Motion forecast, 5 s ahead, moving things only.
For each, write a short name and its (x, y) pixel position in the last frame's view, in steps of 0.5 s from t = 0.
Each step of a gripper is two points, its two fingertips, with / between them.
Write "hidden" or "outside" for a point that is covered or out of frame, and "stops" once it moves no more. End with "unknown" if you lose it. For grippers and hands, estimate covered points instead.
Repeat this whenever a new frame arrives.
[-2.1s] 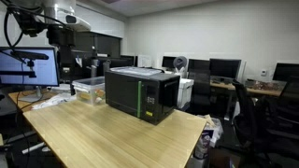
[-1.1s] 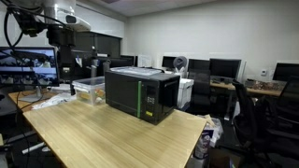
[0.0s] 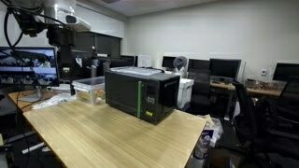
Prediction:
gripper: (66, 80)/(64, 79) (66, 80)/(64, 79) (69, 81)/(66, 80) (77, 79)/(73, 78) (91, 79)/(84, 78) (105, 82)/(97, 81) (112, 83)/(103, 81) (117, 82)/(107, 81) (126, 85)/(114, 83) (133, 85)/(121, 84) (138, 85)/(126, 83)

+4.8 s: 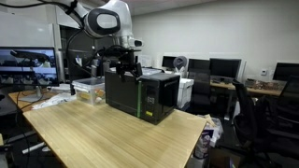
black microwave door: (124, 93) (124, 93) (124, 93) (124, 93) (124, 93) (116, 96) (112, 98) (112, 98) (112, 98) (110, 98) (96, 98)
gripper: (136, 85)/(124, 83) (140, 87)/(128, 84) (144, 88)/(133, 86) (144, 88)/(140, 87) (142, 88)/(139, 87) (122, 91)/(121, 90) (111, 85)/(106, 83) (116, 74)/(109, 72) (133, 80)/(127, 78) (123, 83)/(119, 82) (94, 74)/(94, 74)

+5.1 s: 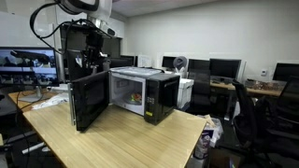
black microwave door: (92, 98) (91, 98) (90, 98) (87, 97) (82, 96) (78, 94) stops
gripper: (90, 73)/(89, 73) (100, 80)/(100, 79) (103, 83)/(101, 82) (112, 89)/(105, 86) (113, 91)/(104, 87) (91, 83)/(80, 81) (88, 82)/(77, 80) (84, 84)/(73, 81) (76, 81)/(64, 78) (71, 81)/(58, 79) (76, 85)/(64, 82)

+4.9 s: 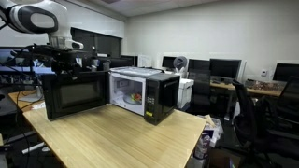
gripper: (73, 84)/(61, 81) (86, 90)/(76, 86) (93, 92)/(82, 88) (93, 92)/(82, 88) (93, 92)/(82, 88) (96, 95)/(86, 92) (109, 103)/(99, 100) (110, 109)/(101, 105) (116, 105)/(107, 101) (121, 100)/(112, 96) (125, 103)/(117, 99)

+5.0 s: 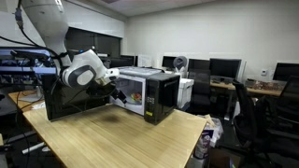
green food packet: (138, 98) (138, 98) (138, 98) (139, 98) (140, 98) (138, 99) (135, 100) (130, 103) (122, 109) (121, 119) (123, 124)
gripper: (125, 103)/(117, 99) (133, 106)/(125, 102) (136, 103)/(128, 100) (137, 102)/(130, 98) (136, 101)/(133, 100) (133, 102)/(133, 102) (129, 104)/(129, 104) (121, 108)/(121, 108) (112, 115)/(112, 115) (110, 126)/(110, 126) (112, 131)/(112, 131)

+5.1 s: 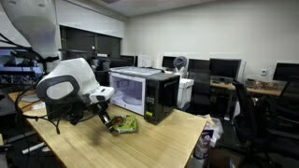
green food packet: (123, 124) (125, 116) (118, 108) (114, 93) (111, 77) (111, 67) (111, 62) (111, 61) (111, 61) (111, 61) (114, 55)
gripper: (112, 131)/(112, 131) (116, 117)/(116, 117) (112, 104)/(112, 104) (108, 91)/(108, 91) (107, 72)/(107, 72) (107, 62)/(106, 62) (107, 56)/(107, 56) (107, 56)/(107, 56) (107, 56)/(107, 56) (107, 56)/(107, 56) (109, 51)/(109, 51)

